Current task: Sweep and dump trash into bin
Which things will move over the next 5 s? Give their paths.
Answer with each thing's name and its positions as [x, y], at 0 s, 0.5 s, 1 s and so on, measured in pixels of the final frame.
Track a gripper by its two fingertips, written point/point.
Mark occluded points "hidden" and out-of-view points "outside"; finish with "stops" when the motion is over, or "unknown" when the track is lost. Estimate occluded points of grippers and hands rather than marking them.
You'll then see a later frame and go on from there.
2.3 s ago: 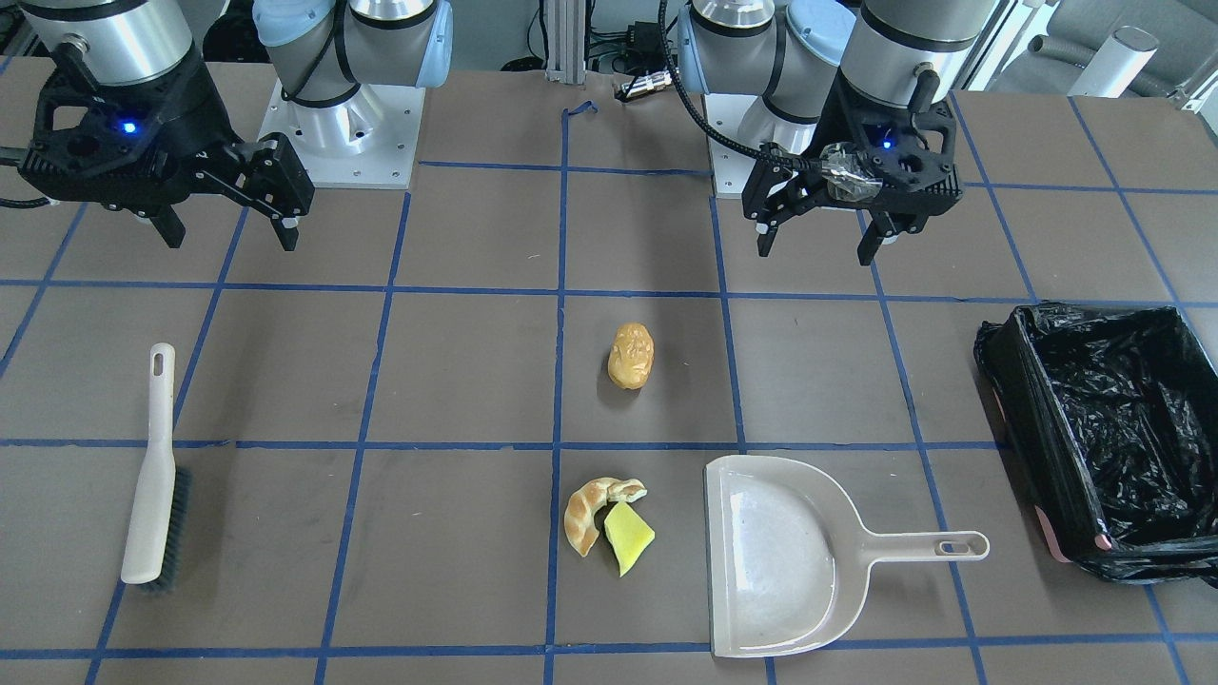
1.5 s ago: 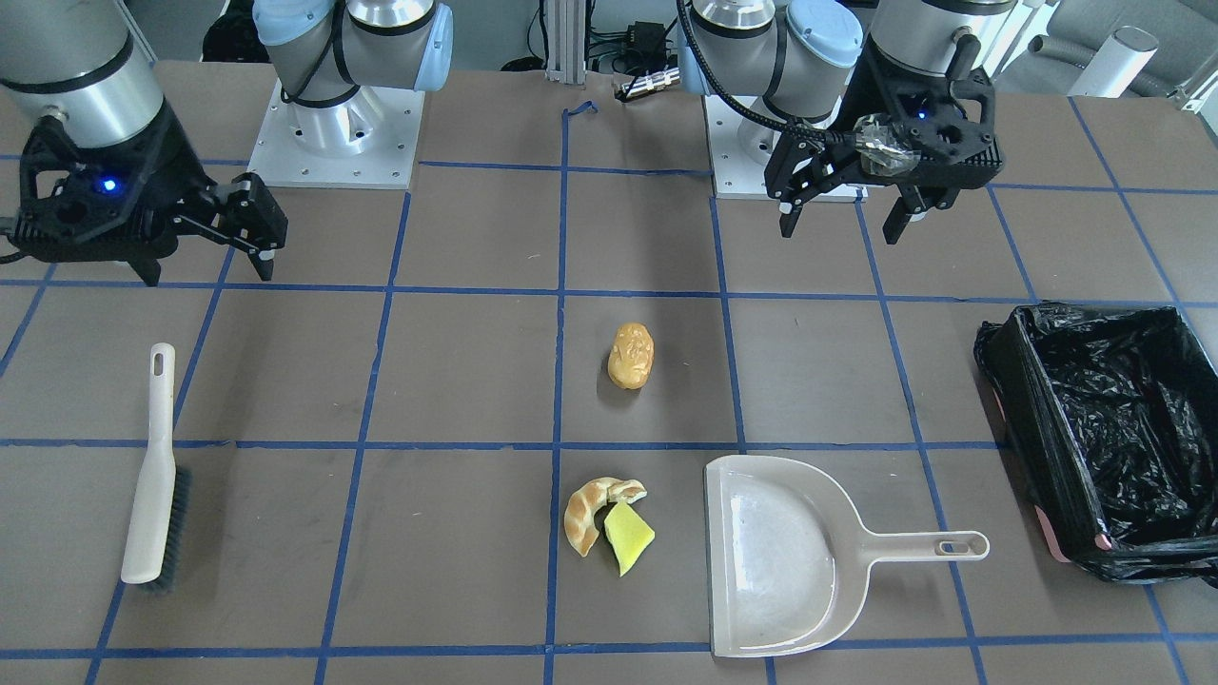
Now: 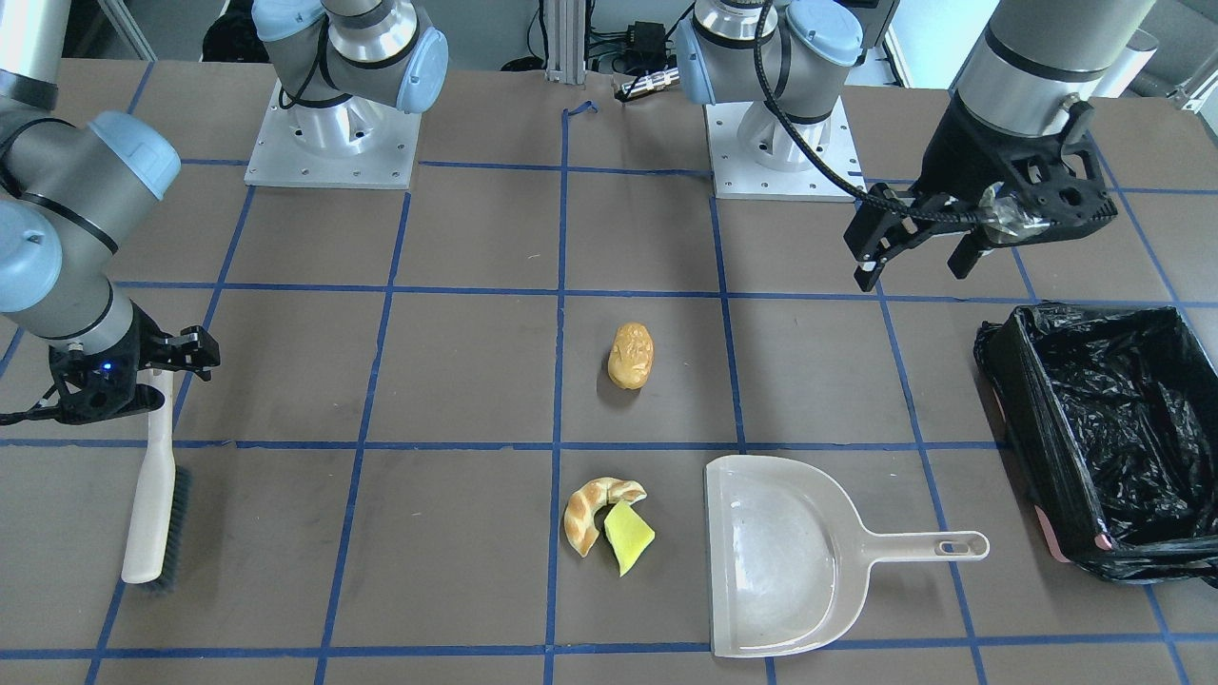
white hand brush: [152, 483] [152, 483] [148, 497] [143, 511] [187, 519] [295, 518] [403, 516] [493, 516] [539, 518] [546, 521] [553, 523]
beige dustpan: [799, 554] [799, 554] [799, 554] [799, 554] [799, 554] [799, 554] [799, 554] [799, 554] [803, 554] [816, 557] [828, 559]
robot's left gripper: [946, 274]/[860, 284] [947, 329]/[891, 371] [920, 377]/[900, 442] [945, 430]/[944, 504] [936, 472]/[943, 548] [929, 510]/[937, 586] [919, 523]/[930, 599] [921, 524]/[932, 598] [921, 546]/[928, 580] [950, 545]/[955, 573] [959, 545]/[966, 572]
robot's right gripper: [211, 375]/[139, 389] [191, 379]/[149, 387] [171, 387]/[149, 391] [151, 387]/[127, 389] [216, 399]/[190, 401] [351, 399]/[326, 399] [484, 389]/[461, 388] [548, 391]/[527, 389] [573, 402]/[552, 400] stops

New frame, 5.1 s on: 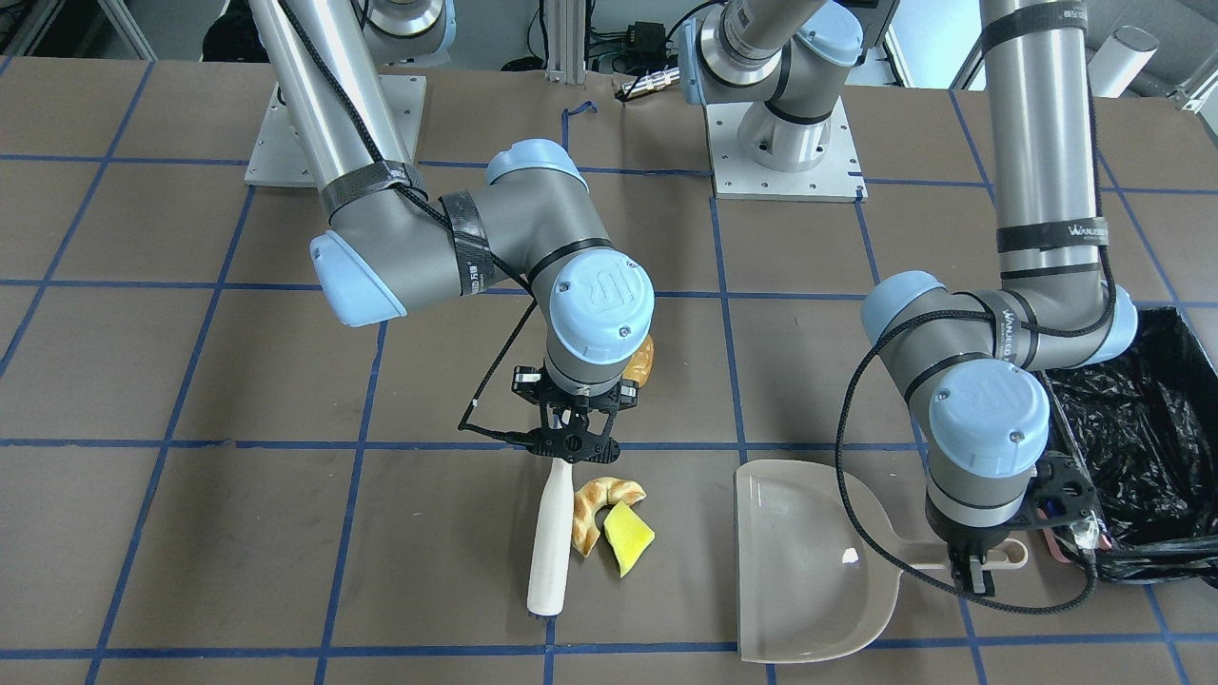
white hand brush: [554, 523] [565, 523] [576, 522] [599, 523] [654, 530] [710, 537] [731, 532] [722, 516] [713, 487] [706, 447] [724, 462]
croissant: [601, 508] [611, 505] [621, 501] [640, 497] [685, 491] [730, 484] [753, 481] [755, 481] [753, 481] [750, 480] [760, 484]
yellow sponge piece: [628, 537] [635, 538] [642, 539] [663, 538] [725, 528] [786, 518] [816, 514] stops
robot's right gripper: [581, 405]/[561, 403] [597, 402]/[577, 400] [602, 405]/[582, 402] [628, 406]/[608, 403] [685, 415]/[665, 411] [740, 419]/[719, 416] [780, 419]/[758, 416] [778, 413]/[756, 411] [726, 356]/[706, 351] [742, 336]/[723, 331] [770, 361]/[750, 357]

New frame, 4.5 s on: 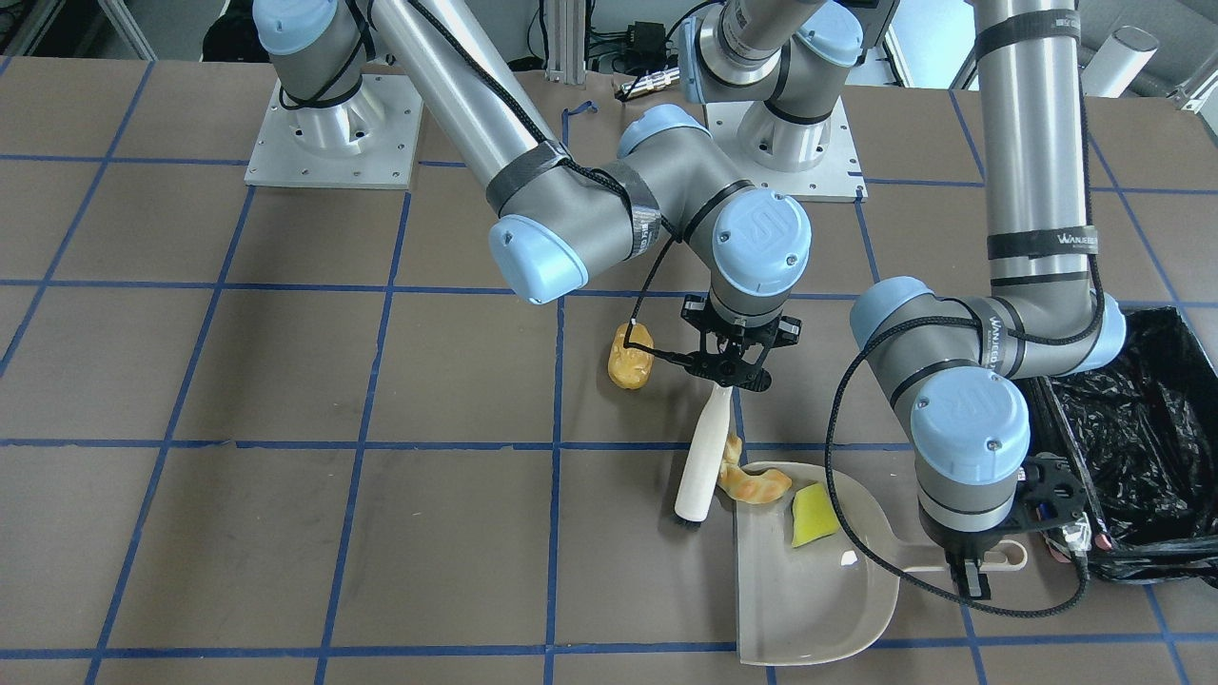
white hand brush: [706, 445] [725, 463] [738, 496] [750, 532] [700, 473] [649, 413] [598, 352] [588, 330] [580, 309] [576, 297] [572, 287]
beige dustpan: [830, 561] [830, 561] [830, 561] [830, 561] [819, 554] [809, 548] [798, 541] [802, 499] [808, 457] [799, 437] [786, 423]
croissant: [750, 479] [760, 485] [756, 482] [750, 478] [742, 470] [735, 463] [727, 455] [731, 418] [736, 380] [729, 364] [719, 355]
yellow sponge piece: [814, 514] [814, 514] [822, 523] [830, 533] [821, 526] [812, 519] [803, 512] [809, 473] [815, 432] [807, 414] [794, 403]
robot's left gripper: [955, 546]/[961, 574] [955, 546]/[961, 574] [954, 546]/[960, 573] [954, 546]/[960, 573] [955, 546]/[960, 574] [944, 546]/[950, 573] [925, 536]/[929, 563] [927, 495]/[931, 521] [930, 437]/[934, 463] [919, 414]/[924, 438] [899, 406]/[903, 428]
robot's right gripper: [744, 337]/[724, 332] [772, 364]/[752, 360] [798, 402]/[777, 398] [788, 410]/[767, 406] [736, 364]/[715, 361] [671, 283]/[651, 280] [629, 247]/[610, 244] [603, 232]/[585, 229] [600, 212]/[582, 209] [601, 206]/[584, 202] [608, 201]/[592, 196]

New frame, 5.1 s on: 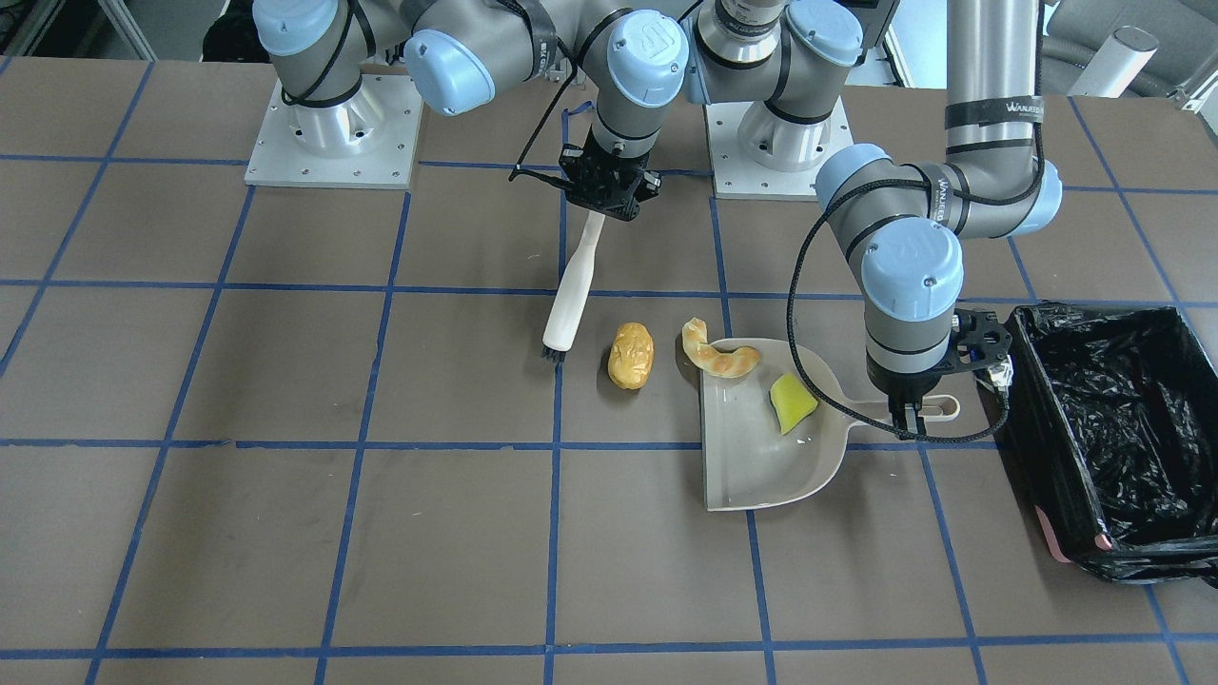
white hand brush: [571, 285] [574, 285] [608, 319] [645, 356] [677, 383] [702, 398] [727, 412] [648, 445] [522, 486] [396, 519] [269, 525]
beige dustpan: [784, 421] [782, 422] [782, 424] [782, 425] [782, 427] [782, 427] [782, 428] [780, 428] [776, 428] [783, 428] [831, 429]
brown potato: [630, 356] [630, 356] [654, 377] [680, 401] [707, 418] [736, 427] [765, 435] [771, 439] [765, 440] [773, 443] [829, 450]
croissant: [718, 354] [718, 356] [719, 358] [720, 360] [721, 362] [719, 362] [718, 362] [713, 359] [707, 356] [711, 353] [750, 348]
yellow sponge piece: [792, 401] [790, 403] [790, 405] [790, 408] [790, 408] [792, 407] [793, 406] [790, 406] [786, 407] [793, 408] [840, 411]
robot's left gripper: [897, 405]/[901, 427] [895, 409]/[899, 431] [894, 411]/[898, 433] [893, 414]/[898, 436] [894, 415]/[898, 437] [894, 415]/[898, 438] [893, 416]/[897, 438] [892, 416]/[897, 439] [894, 420]/[898, 443] [887, 419]/[891, 443] [930, 422]/[937, 448]
robot's right gripper: [609, 201]/[593, 196] [619, 205]/[603, 200] [645, 230]/[629, 224] [685, 273]/[669, 267] [714, 296]/[697, 291] [737, 312]/[720, 308] [741, 319]/[723, 318] [711, 331]/[692, 331] [615, 344]/[594, 343] [430, 385]/[407, 384] [254, 401]/[230, 401]

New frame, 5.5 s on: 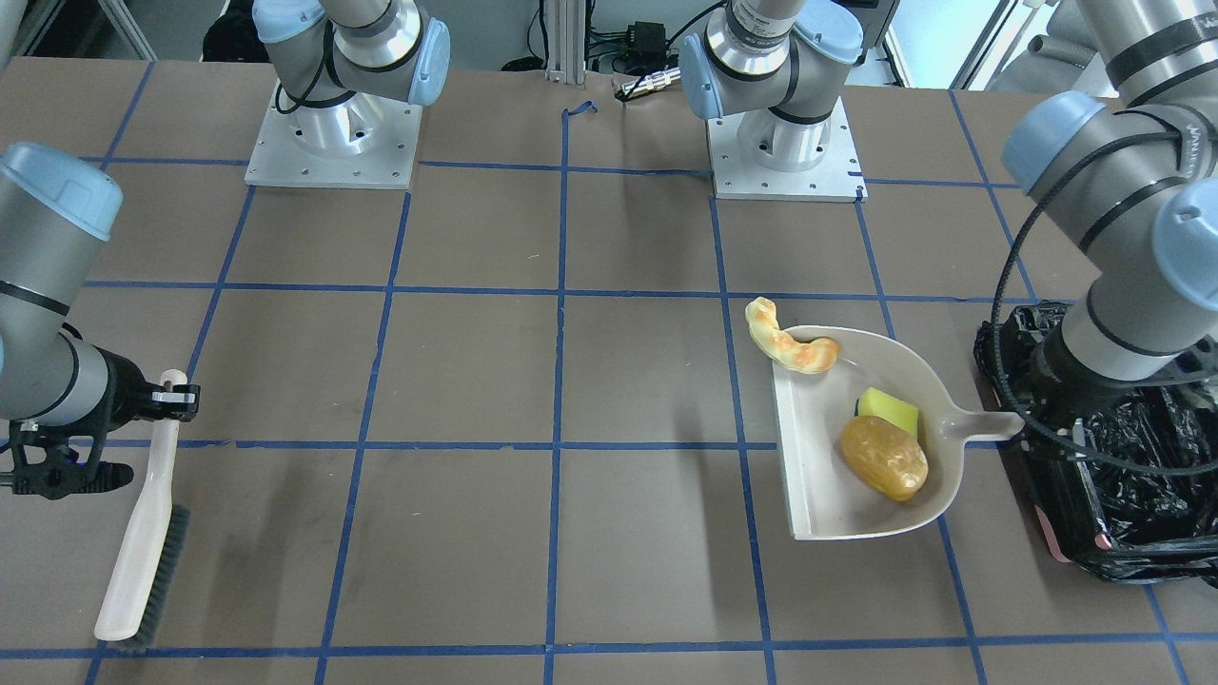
beige dustpan: [877, 430] [1002, 387] [1116, 346] [1180, 336] [1205, 352] [1215, 376] [1216, 397] [1215, 410] [1214, 423] [1214, 461] hidden
brown potato: [883, 457] [1013, 419] [1125, 380] [1183, 366] [1204, 375] [1214, 394] [1195, 407] [1153, 407] [1112, 407] [1090, 434] [1084, 442]
croissant: [788, 342] [907, 298] [1020, 258] [1093, 250] [1134, 270] [1160, 298] [1150, 323] [1114, 341] [1078, 359] stops
yellow sponge piece: [887, 415] [1010, 377] [1123, 339] hidden hidden hidden hidden hidden hidden hidden hidden
robot's left gripper: [1020, 416]/[1029, 443] [1150, 383]/[1159, 410] outside outside outside outside outside outside outside outside outside
robot's right gripper: [181, 418]/[157, 419] [165, 419]/[143, 420] [163, 413]/[140, 414] [163, 415]/[140, 416] [171, 420]/[125, 421] [152, 426]/[69, 428] [148, 355]/[48, 355] [262, 265]/[157, 260] [320, 208]/[214, 205] [330, 193]/[226, 192] [332, 191]/[228, 191]

